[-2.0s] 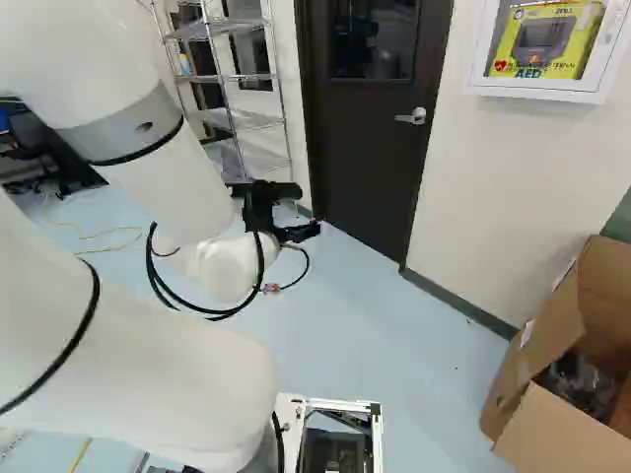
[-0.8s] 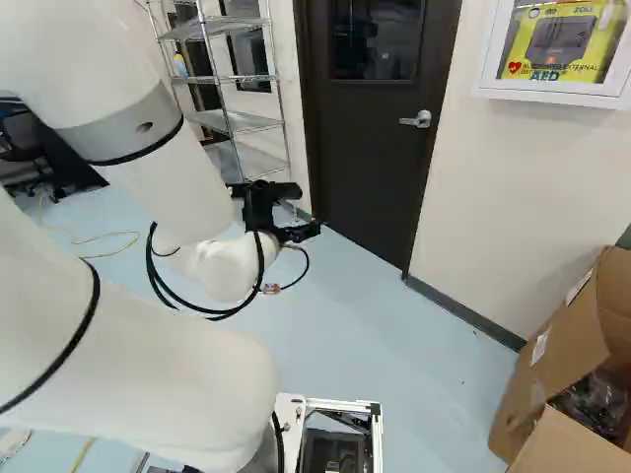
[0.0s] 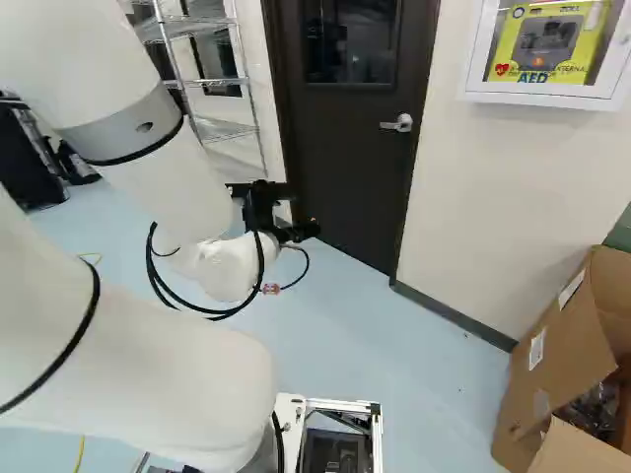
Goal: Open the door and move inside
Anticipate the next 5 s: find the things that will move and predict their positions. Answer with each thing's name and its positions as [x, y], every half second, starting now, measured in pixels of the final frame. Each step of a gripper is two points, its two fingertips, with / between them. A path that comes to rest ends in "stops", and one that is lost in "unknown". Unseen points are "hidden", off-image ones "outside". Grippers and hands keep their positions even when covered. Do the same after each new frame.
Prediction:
dark door with window and lever handle: [349, 126] [334, 128] [318, 131] [303, 133] [285, 136] [268, 139] [267, 143] stops
black robot gripper: [313, 221]/[319, 228] [313, 221]/[319, 228] [313, 221]/[319, 228] [313, 221]/[319, 228] [313, 221]/[319, 228] [313, 221]/[319, 228] [313, 221]/[319, 228] [313, 219]/[320, 226] [314, 211]/[321, 218] [316, 196]/[323, 203] [319, 180]/[326, 187]

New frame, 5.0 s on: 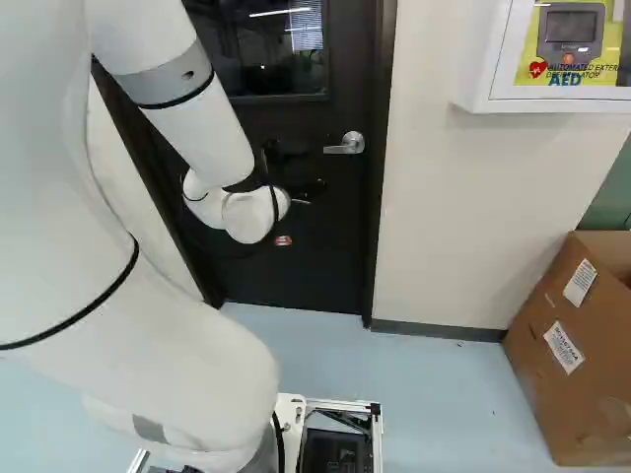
black robot gripper: [319, 180]/[326, 187] [320, 166]/[327, 173] [320, 151]/[327, 158] [321, 138]/[328, 145] [324, 128]/[331, 135] [327, 126]/[334, 133] [328, 134]/[335, 141] [329, 144]/[336, 151] [329, 154]/[336, 161] [329, 165]/[336, 170] [329, 176]/[336, 182]

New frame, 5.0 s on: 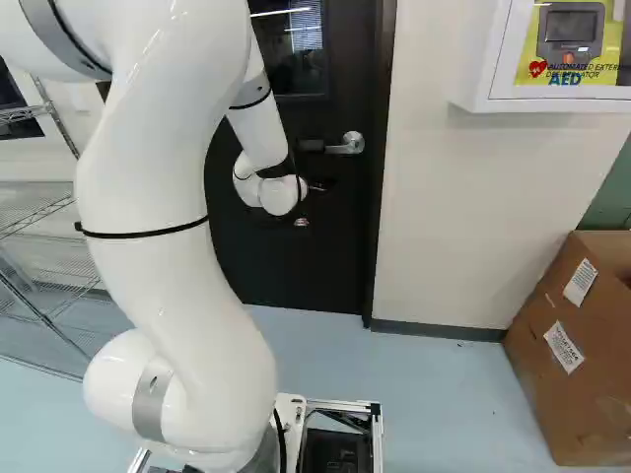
black robot gripper: [329, 176]/[336, 182] [327, 175]/[334, 181] [327, 168]/[334, 175] [328, 157]/[335, 164] [329, 146]/[336, 153] [331, 135]/[338, 142] [333, 123]/[340, 130] [337, 131]/[344, 137] [339, 141]/[346, 147] [339, 151]/[346, 157] [339, 160]/[346, 166]

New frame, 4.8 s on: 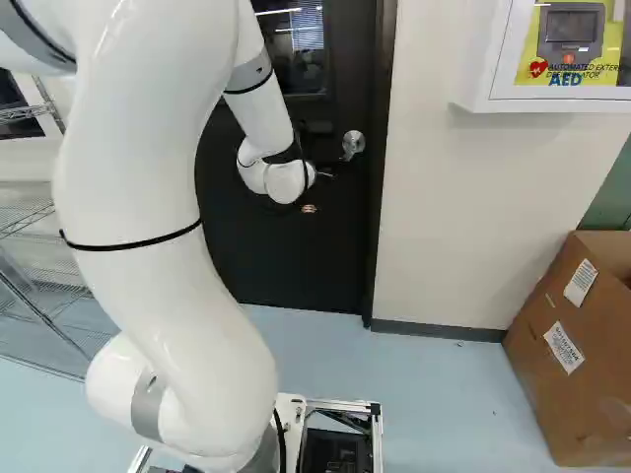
dark door with window and lever handle: [270, 145] [269, 144] [269, 144] [267, 142] [265, 140] [263, 138] [260, 135] stops
black robot gripper: [339, 158]/[346, 164] [339, 165]/[346, 170] [340, 163]/[346, 169] [340, 159]/[345, 165] [339, 156]/[345, 161] [339, 153]/[344, 158] [339, 151]/[343, 155] [336, 151]/[341, 156] [333, 153]/[339, 158] [329, 156]/[335, 161] [326, 160]/[332, 166]

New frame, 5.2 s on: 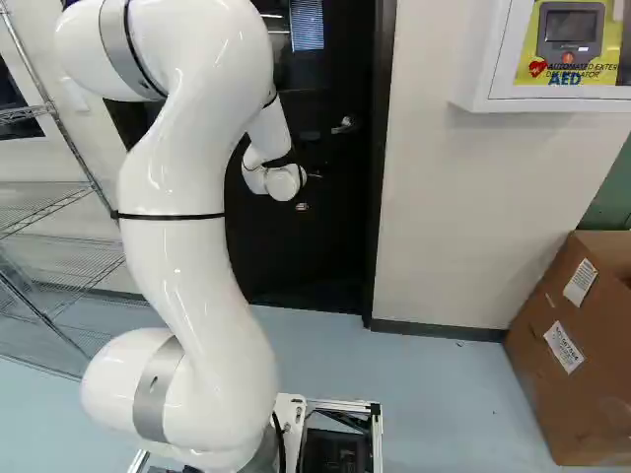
dark door with window and lever handle: [259, 134] [259, 134] [259, 134] [259, 134] [259, 134] [259, 134] [259, 134] [253, 139] [239, 148] [223, 158] [205, 169]
black robot gripper: [325, 162]/[331, 168] [323, 167]/[330, 172] [322, 171]/[328, 177] [320, 177]/[327, 184] [319, 183]/[326, 190] [317, 189]/[323, 196] stops

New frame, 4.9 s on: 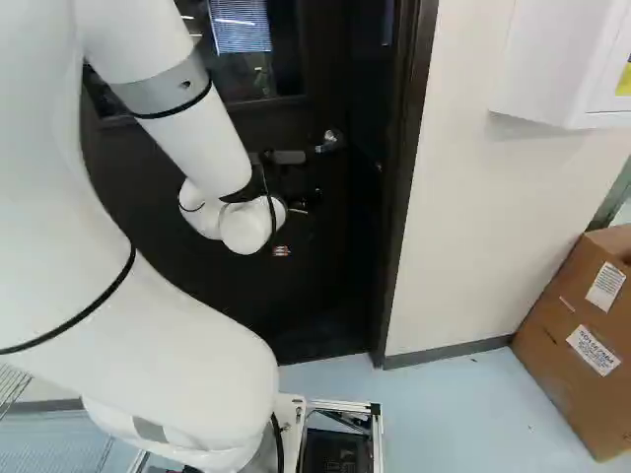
dark door with window and lever handle: [209, 168] [191, 175] [199, 181] [199, 181] [199, 181] [199, 181] [193, 178] [187, 176] [180, 174] [173, 172] [165, 170]
black robot gripper: [317, 189]/[323, 196] [317, 189]/[323, 196] [317, 189]/[323, 196] [317, 189]/[323, 196] [314, 187]/[321, 194] [306, 184]/[313, 191] [290, 181]/[297, 188] [276, 179]/[282, 186] [261, 177]/[268, 184] [249, 175]/[256, 181] [238, 172]/[245, 179]

